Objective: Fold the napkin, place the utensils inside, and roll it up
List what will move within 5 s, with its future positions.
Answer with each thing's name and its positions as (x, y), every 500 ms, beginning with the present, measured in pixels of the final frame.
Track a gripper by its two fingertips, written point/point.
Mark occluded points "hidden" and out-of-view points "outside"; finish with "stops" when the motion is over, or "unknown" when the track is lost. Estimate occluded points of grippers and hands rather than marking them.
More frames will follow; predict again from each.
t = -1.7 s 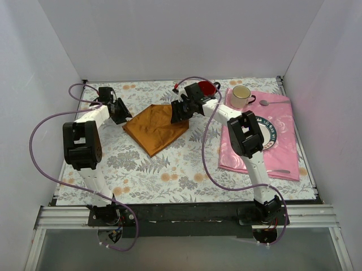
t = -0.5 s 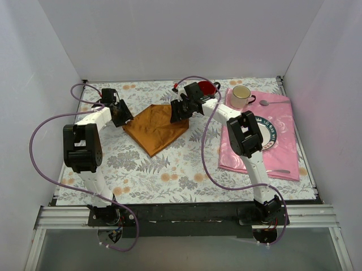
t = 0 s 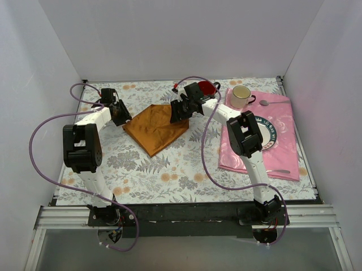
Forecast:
robot's left gripper: (126, 122)/(131, 119) (129, 121)/(130, 121) (129, 119)/(130, 118) (129, 117)/(130, 117) (130, 117)/(130, 116) (129, 117)/(130, 117) (127, 121)/(133, 117) (134, 119)/(145, 116) (132, 121)/(140, 120) (134, 121)/(135, 121) (125, 122)/(129, 120)
robot's right gripper: (171, 122)/(177, 120) (171, 122)/(177, 120) (171, 124)/(177, 122) (174, 127)/(178, 125) (179, 132)/(181, 131) (186, 135)/(187, 134) (183, 133)/(187, 131) (182, 127)/(186, 124) (184, 129)/(188, 127) (184, 128)/(188, 126) (178, 131)/(182, 129)

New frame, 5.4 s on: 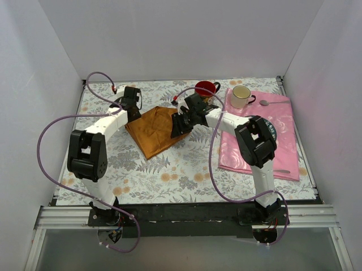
robot's left gripper: (127, 119)/(133, 116) (129, 127)/(131, 126) (120, 120)/(133, 110) (109, 142)/(119, 124) (93, 139)/(100, 117) (93, 139)/(100, 117) (93, 139)/(100, 117) (93, 139)/(100, 118) (102, 149)/(110, 130) (112, 151)/(120, 133) (120, 149)/(127, 131)
robot's right gripper: (171, 137)/(175, 135) (172, 137)/(175, 136) (168, 134)/(174, 131) (143, 142)/(153, 131) (139, 144)/(147, 136) (136, 148)/(144, 140) (137, 149)/(144, 141) (138, 148)/(144, 142) (141, 145)/(142, 143) stops

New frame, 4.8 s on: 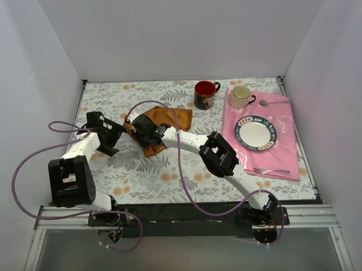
orange-brown satin napkin: (159, 128) (159, 128) (159, 128) (159, 128) (159, 128) (160, 129) (161, 129) (162, 130) (162, 131) (164, 131) (167, 131)
robot's left gripper: (118, 150)/(126, 132) (124, 148)/(131, 130) (130, 144)/(134, 128) (135, 141)/(138, 128) (135, 140)/(137, 133) (137, 138)/(137, 137) (139, 140)/(140, 138) (140, 142)/(140, 140) (140, 143)/(141, 142) (134, 144)/(141, 135) (130, 143)/(141, 130)
robot's right gripper: (141, 144)/(142, 143) (141, 144)/(142, 143) (141, 144)/(142, 143) (140, 145)/(141, 144) (141, 144)/(142, 144) (143, 143)/(144, 142) (145, 156)/(151, 147) (144, 149)/(148, 142) (147, 145)/(147, 145) (149, 146)/(149, 146) (151, 146)/(151, 146)

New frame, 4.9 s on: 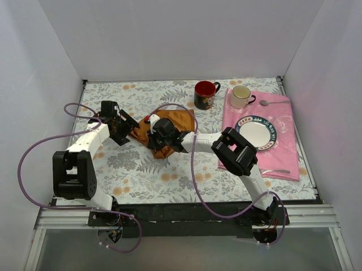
orange-brown satin napkin: (166, 131) (169, 133) (169, 133) (168, 134) (170, 138) (171, 139) (171, 139) (171, 137) stops
robot's left gripper: (129, 140)/(139, 128) (138, 148)/(149, 135) (138, 142)/(142, 139) (139, 147)/(143, 144) (142, 148)/(144, 147) (143, 149)/(144, 148) (143, 152)/(144, 151) (134, 138)/(145, 130) (149, 152)/(155, 146) (147, 152)/(154, 140) (150, 152)/(157, 140)
robot's right gripper: (150, 145)/(150, 145) (152, 147)/(152, 147) (153, 149)/(153, 149) (156, 152)/(156, 152) (151, 159)/(154, 153) (150, 160)/(155, 151) (152, 156)/(152, 156) (156, 152)/(156, 152) stops

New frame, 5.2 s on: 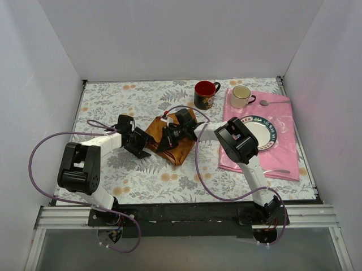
robot's left gripper: (150, 154)/(156, 143) (153, 148)/(155, 144) (153, 147)/(155, 145) (153, 149)/(154, 148) (152, 150)/(153, 149) (149, 150)/(150, 149) (131, 140)/(144, 126) (144, 150)/(151, 142) (150, 148)/(155, 140) stops
robot's right gripper: (158, 151)/(158, 151) (157, 151)/(157, 151) (157, 149)/(159, 148) (159, 156)/(166, 148) (159, 162)/(165, 150) (158, 150)/(158, 150) (157, 150)/(157, 150) (156, 149)/(156, 149) (156, 149)/(156, 149) stops

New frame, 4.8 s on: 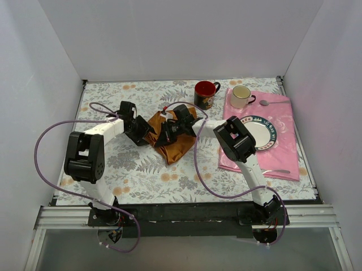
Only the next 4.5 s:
robot's left gripper: (149, 143)/(156, 134) (150, 145)/(156, 140) (152, 146)/(154, 144) (153, 149)/(154, 147) (153, 149)/(154, 148) (153, 149)/(154, 148) (150, 150)/(154, 146) (138, 137)/(151, 129) (151, 148)/(154, 146) (157, 144)/(157, 143)
robot's right gripper: (156, 146)/(156, 146) (155, 146)/(155, 146) (153, 147)/(156, 146) (154, 153)/(163, 144) (159, 170)/(168, 155) (157, 156)/(161, 152) (158, 153)/(158, 153) (160, 155)/(160, 155) (162, 153)/(162, 153) (162, 153)/(162, 153)

